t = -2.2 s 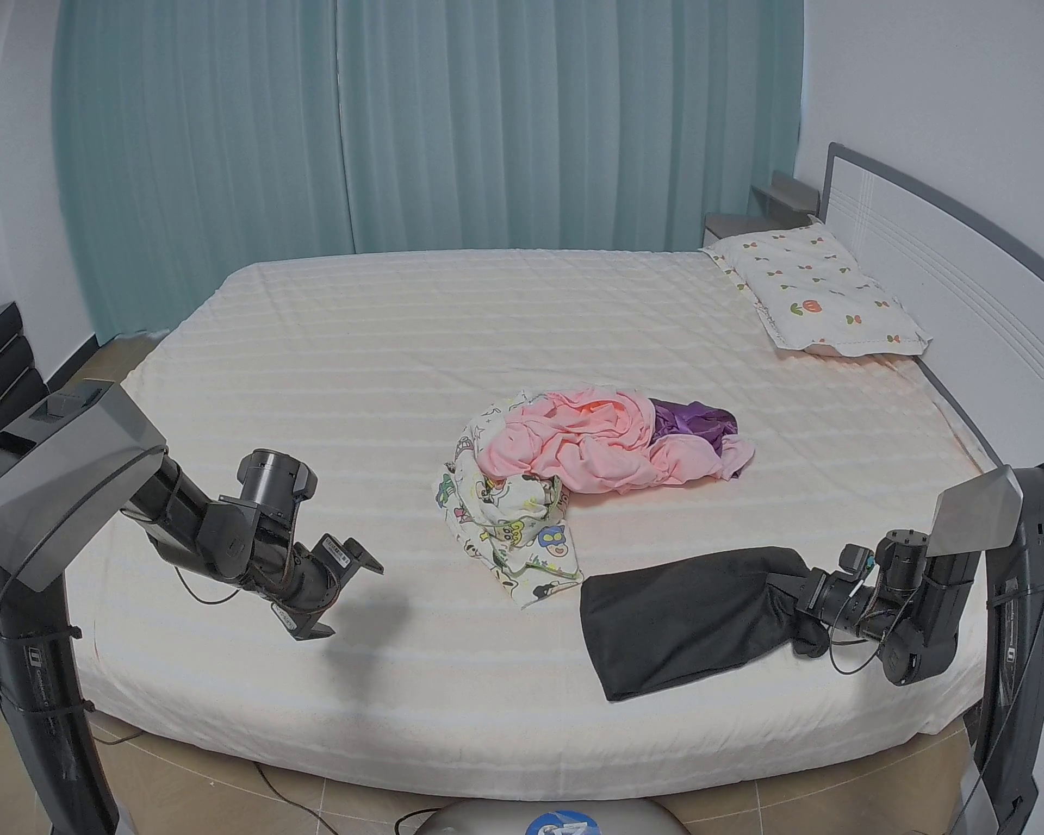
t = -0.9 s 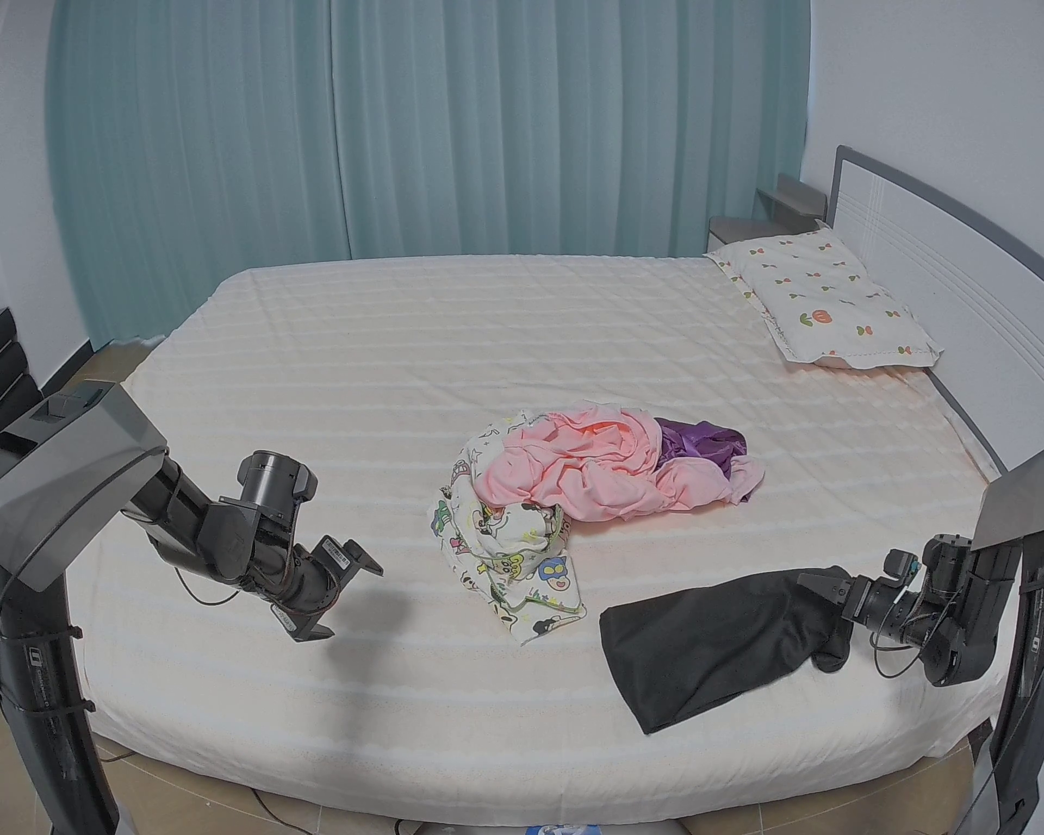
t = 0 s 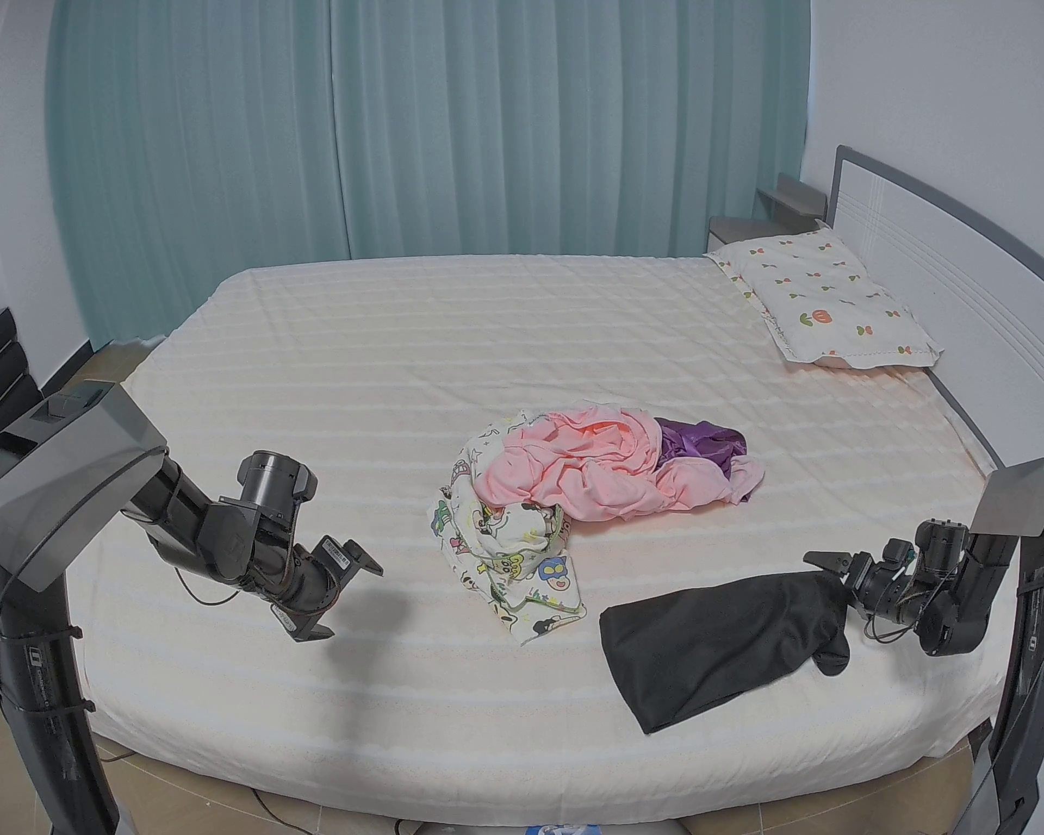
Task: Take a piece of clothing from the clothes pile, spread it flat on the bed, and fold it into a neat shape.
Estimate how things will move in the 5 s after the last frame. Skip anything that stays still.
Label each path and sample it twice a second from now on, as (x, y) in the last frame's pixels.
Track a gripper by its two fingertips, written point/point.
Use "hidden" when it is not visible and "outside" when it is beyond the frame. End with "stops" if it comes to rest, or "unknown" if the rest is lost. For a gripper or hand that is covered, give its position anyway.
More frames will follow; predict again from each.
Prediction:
black garment: (719, 643) (725, 636) (729, 633) (725, 633) (718, 607) (720, 604) (722, 603) (716, 603) (657, 608) (597, 613) (587, 620)
robot's left gripper: (334, 630)/(382, 572) (334, 630)/(382, 572) (335, 630)/(382, 573) (336, 633)/(384, 575) (336, 633)/(384, 575) (336, 632)/(384, 575) (337, 631)/(384, 574) (366, 625)/(414, 565) (400, 634)/(451, 572) (403, 636)/(454, 574) (397, 633)/(446, 569)
robot's right gripper: (808, 553)/(829, 582) (831, 554)/(832, 556) (846, 538)/(853, 548) (841, 557)/(868, 580) (828, 584)/(854, 604) (845, 593)/(847, 594) (841, 583)/(864, 596) (845, 534)/(869, 557) (811, 535)/(837, 557) (701, 516)/(729, 553) (611, 539)/(647, 569)

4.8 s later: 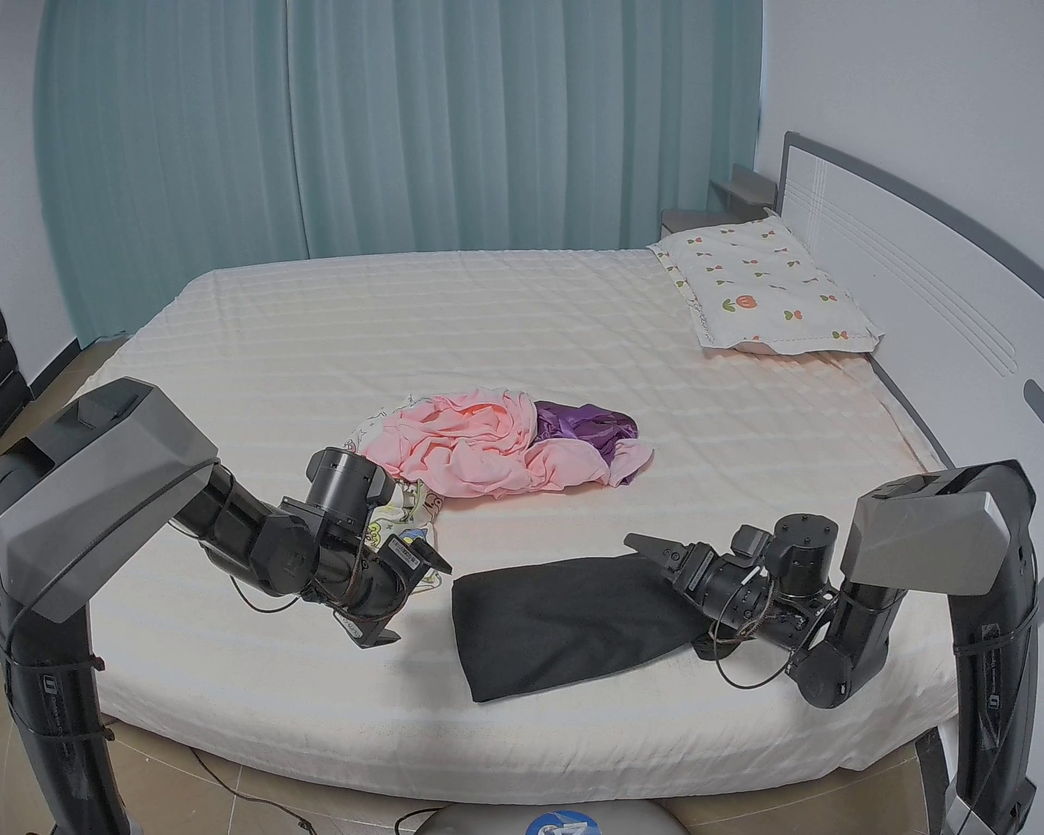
robot's left gripper: (400, 634)/(449, 570) (396, 634)/(444, 570) (399, 637)/(448, 574) (396, 637)/(446, 574) (386, 634)/(437, 570) (322, 562)/(380, 493) (157, 496)/(215, 423) (26, 538)/(76, 485) outside outside/(48, 685) (25, 688)/(98, 717)
robot's right gripper: (629, 532)/(663, 564) (610, 559)/(647, 588) (633, 523)/(670, 554) (628, 538)/(666, 567) (670, 484)/(708, 519) (749, 430)/(792, 463) (853, 438)/(897, 457) (936, 550)/(976, 542) (965, 695)/(1012, 654) (992, 700)/outside (981, 716)/(1037, 678)

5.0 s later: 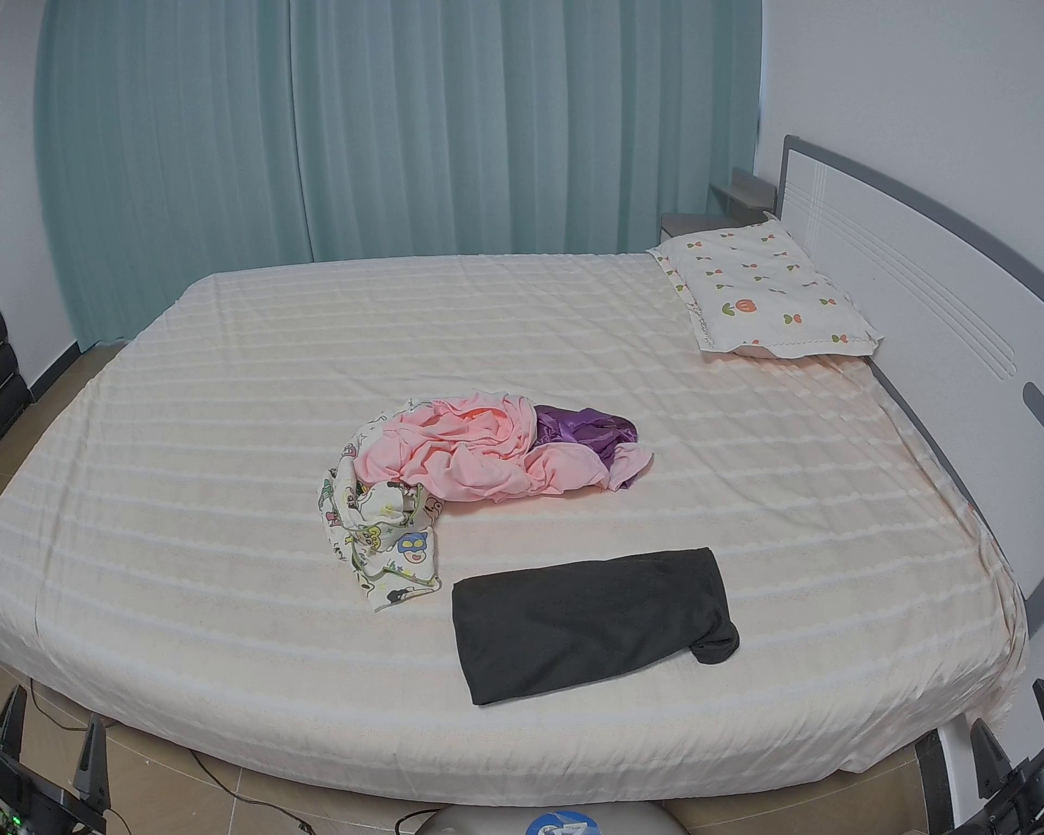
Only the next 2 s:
robot's left gripper: (25, 688)/(98, 717) (23, 678)/(96, 711) (41, 688)/(115, 728) (51, 696)/(127, 739) (51, 696)/(126, 738)
robot's right gripper: (981, 716)/(1037, 678) (976, 711)/(1037, 656) (992, 692)/outside (979, 704)/(1036, 665) (981, 702)/(1037, 664)

